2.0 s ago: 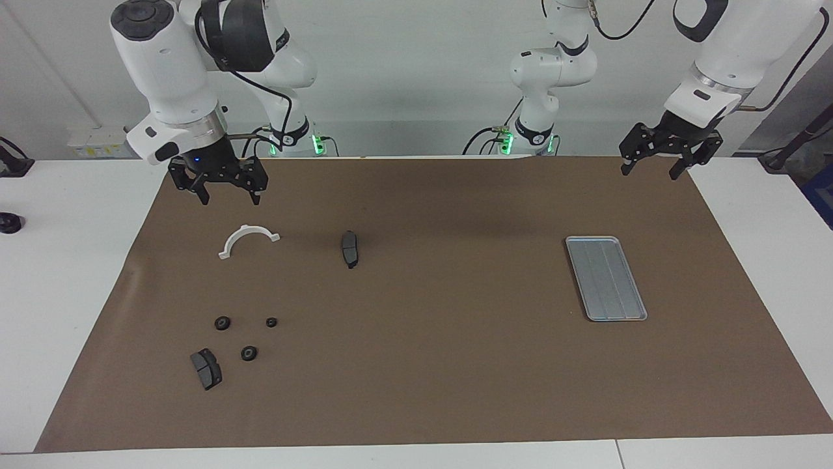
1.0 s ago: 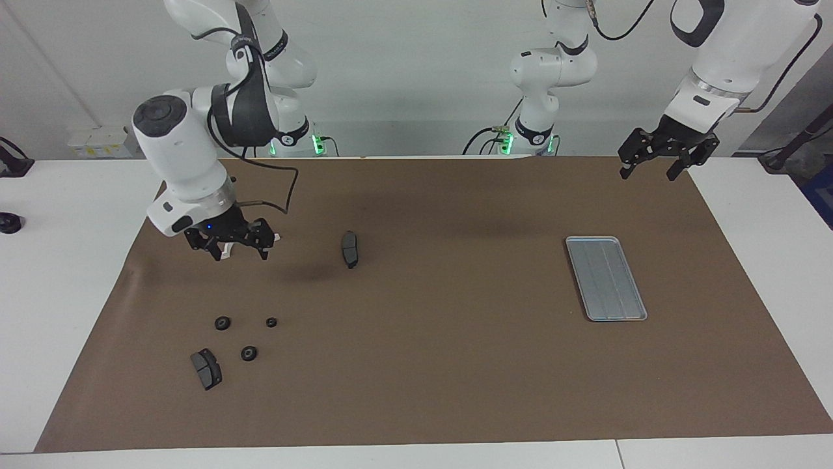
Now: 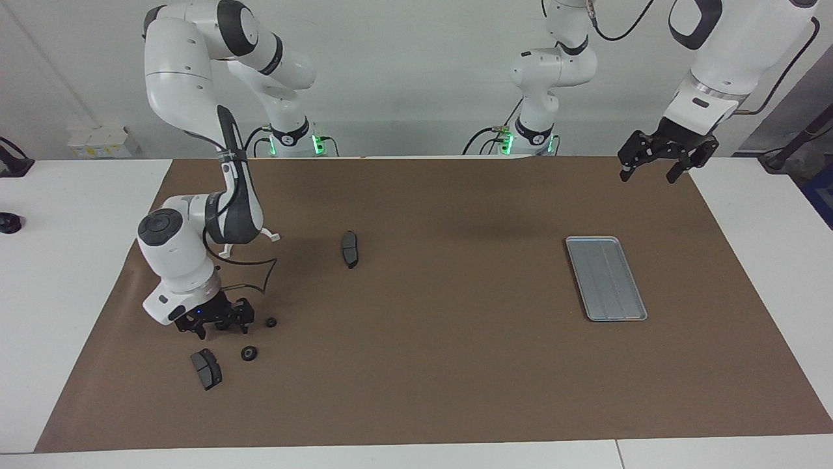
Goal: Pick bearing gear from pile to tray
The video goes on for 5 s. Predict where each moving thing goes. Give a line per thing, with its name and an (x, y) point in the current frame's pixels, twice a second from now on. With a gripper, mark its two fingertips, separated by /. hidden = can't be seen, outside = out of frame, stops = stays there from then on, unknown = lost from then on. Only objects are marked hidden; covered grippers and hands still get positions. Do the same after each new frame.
black bearing gear: (223, 323) (223, 323) (224, 323) (226, 323) (293, 310) (405, 281) (455, 271) (482, 270) stops
robot's left gripper: (627, 177)/(670, 178) (626, 177)/(669, 177) (626, 177)/(669, 177) (625, 176)/(668, 177) (625, 176)/(668, 177) (625, 176)/(668, 177) (624, 177)/(668, 178) (622, 184)/(665, 185) (589, 209)/(627, 205) (506, 256)/(539, 245) (479, 275)/(508, 262)
robot's right gripper: (204, 337)/(244, 331) (206, 330)/(237, 327) (212, 328)/(236, 326) (217, 328)/(232, 327) (279, 318)/(295, 315) (399, 289)/(413, 284) (470, 272)/(482, 267) (478, 273)/(498, 262) (429, 305)/(464, 295) (301, 352)/(339, 342) (238, 360)/(275, 353)

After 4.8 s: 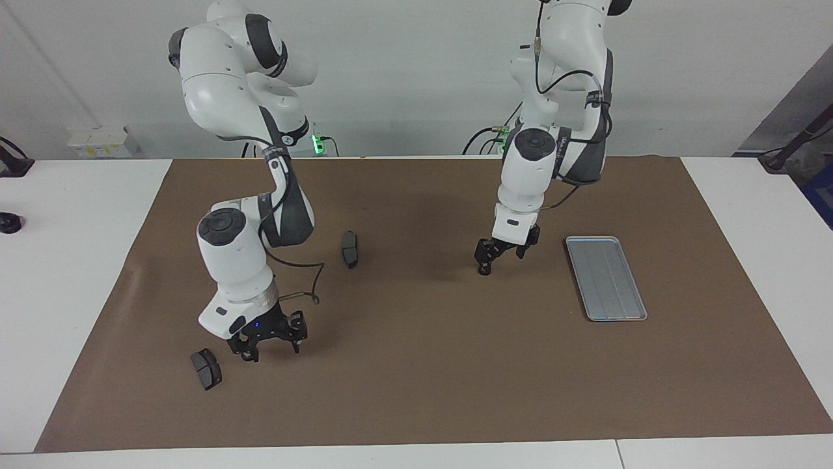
black bearing gear: (484, 270) (484, 270) (484, 270) (488, 270) (550, 263) (607, 255) (609, 252) (608, 259) stops
black bearing gear: (249, 353) (249, 353) (249, 353) (249, 353) (284, 346) (358, 327) (471, 290) (503, 265) (500, 278) stops
robot's left gripper: (488, 270)/(519, 257) (472, 275)/(495, 264) (474, 274)/(490, 267) (479, 274)/(490, 269) (543, 261)/(555, 257) (610, 255)/(622, 252) (604, 255)/(616, 252) (602, 258)/(630, 253) (580, 261)/(614, 253) (507, 272)/(538, 261) (485, 288)/(513, 275)
robot's right gripper: (258, 359)/(295, 351) (222, 361)/(258, 354) (233, 357)/(261, 353) (241, 355)/(257, 353) (243, 356)/(259, 354) (357, 331)/(372, 326) (467, 297)/(479, 289) (503, 269)/(514, 262) (486, 279)/(516, 262) (396, 329)/(432, 318) (274, 353)/(314, 345)

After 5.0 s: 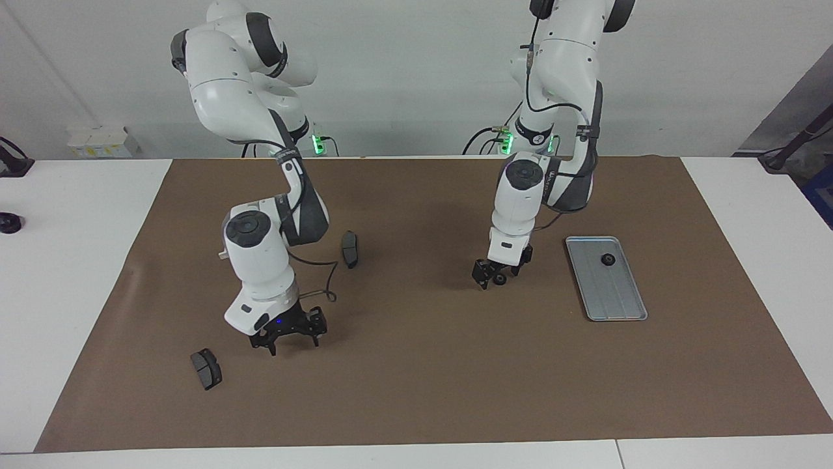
black bearing gear: (500, 279) (500, 279) (501, 279) (557, 269) (604, 261) (595, 261) stops
small black bearing gear: hidden hidden (271, 322) (271, 322) (271, 322) (288, 323) (350, 314) (435, 293) (500, 278) (495, 283) (495, 283)
robot's left gripper: (485, 288)/(513, 276) (486, 285)/(511, 274) (494, 283)/(505, 279) (537, 278)/(549, 273) (600, 264)/(612, 260) (589, 261)/(600, 257) (587, 263)/(617, 253) (598, 267)/(630, 256) (587, 271)/(618, 260) (531, 276)/(559, 262) (483, 285)/(504, 273)
robot's right gripper: (272, 353)/(311, 345) (244, 341)/(279, 336) (254, 325)/(282, 322) (259, 321)/(280, 319) (256, 328)/(276, 326) (264, 328)/(274, 327) (347, 320)/(357, 317) (477, 279)/(486, 274) (500, 281)/(517, 271) (458, 300)/(496, 287) (331, 296)/(376, 288)

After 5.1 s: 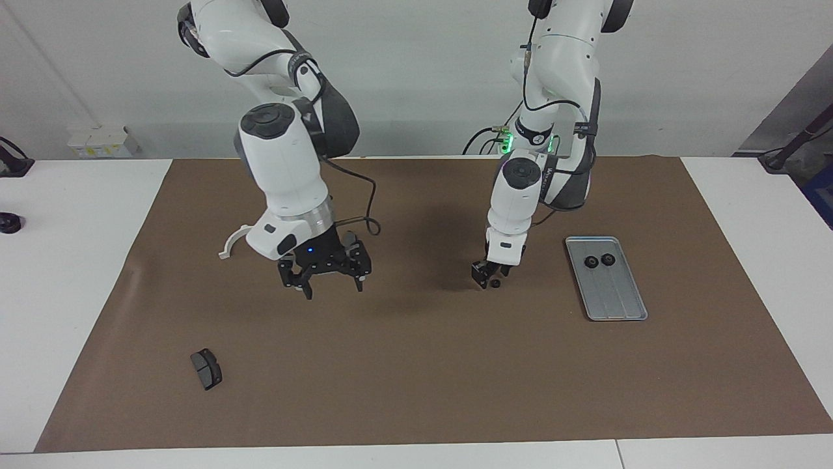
small black bearing gear: (495, 283) (495, 283) (496, 285) (543, 280) (606, 278) (611, 286) stops
robot's left gripper: (484, 287)/(504, 275) (490, 290)/(505, 281) (494, 290)/(502, 285) (525, 288)/(532, 284) (628, 277)/(635, 273) (605, 293)/(614, 290) (582, 279)/(616, 271) (560, 249)/(597, 245) (592, 198)/(634, 195) (613, 170)/(658, 170) (613, 168)/(657, 170)
robot's right gripper: (312, 296)/(358, 289) (280, 294)/(325, 291) (269, 284)/(315, 282) (237, 256)/(284, 255) (179, 212)/(229, 209) (164, 194)/(211, 194) (153, 196)/(200, 198) (149, 184)/(197, 185) (163, 184)/(210, 183) stops

